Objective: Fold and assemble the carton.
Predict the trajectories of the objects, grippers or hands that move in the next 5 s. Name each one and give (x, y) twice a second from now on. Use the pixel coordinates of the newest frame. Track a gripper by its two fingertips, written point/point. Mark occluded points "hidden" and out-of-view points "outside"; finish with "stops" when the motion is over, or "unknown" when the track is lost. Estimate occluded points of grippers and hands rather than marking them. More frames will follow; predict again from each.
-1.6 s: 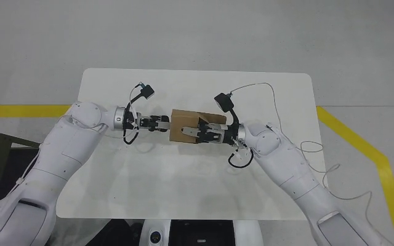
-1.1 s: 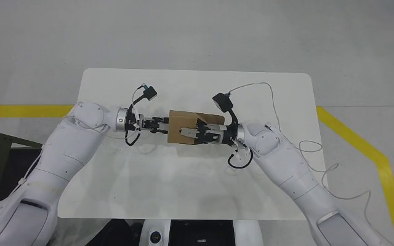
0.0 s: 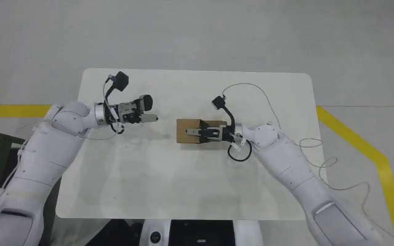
brown cardboard carton: (199, 131) (198, 130) (197, 128) (198, 128) (198, 128) (198, 128) (197, 129) (193, 132) (192, 134) (191, 135) (190, 136)
robot's left gripper: (153, 101)/(157, 120) (150, 105)/(157, 135) (155, 113)/(162, 149) (162, 114)/(167, 150) (171, 112)/(179, 147) (171, 112)/(180, 147) (176, 112)/(186, 145) (180, 114)/(188, 148) stops
robot's right gripper: (185, 131)/(185, 131) (184, 131)/(189, 129) (189, 132)/(196, 127) (201, 133)/(209, 122) (207, 132)/(211, 126) (211, 137)/(211, 137) (208, 136)/(208, 136) (195, 139)/(196, 139) (193, 138)/(193, 138) (203, 132)/(203, 132) (193, 138)/(193, 138)

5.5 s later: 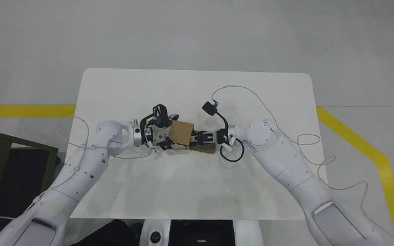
brown cardboard carton: (190, 137) (191, 136) (191, 137) (190, 137) (186, 137) (182, 137) stops
robot's right gripper: (185, 140)/(185, 140) (203, 135)/(203, 135) (213, 139)/(219, 141) (206, 140)/(213, 144) (195, 139)/(201, 142) (188, 140)/(194, 142) (189, 139)/(192, 141) (189, 140)/(192, 143) (192, 139)/(195, 141) (192, 140)/(195, 141) (187, 141)/(190, 141)

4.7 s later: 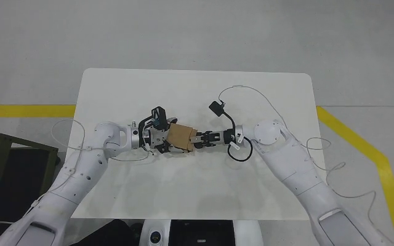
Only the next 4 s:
robot's left gripper: (177, 121)/(183, 154) (178, 122)/(184, 155) (177, 123)/(183, 156) (177, 123)/(183, 156) (177, 123)/(183, 156) (173, 118)/(180, 150) (142, 97)/(154, 125) (115, 77)/(133, 101) (112, 72)/(130, 96)
robot's right gripper: (189, 140)/(192, 141) (185, 140)/(189, 141) (189, 138)/(194, 139) (193, 149)/(193, 149) (187, 149)/(187, 149) (196, 141)/(196, 141) (232, 116)/(236, 108) (274, 99)/(291, 83) (285, 92)/(307, 76)

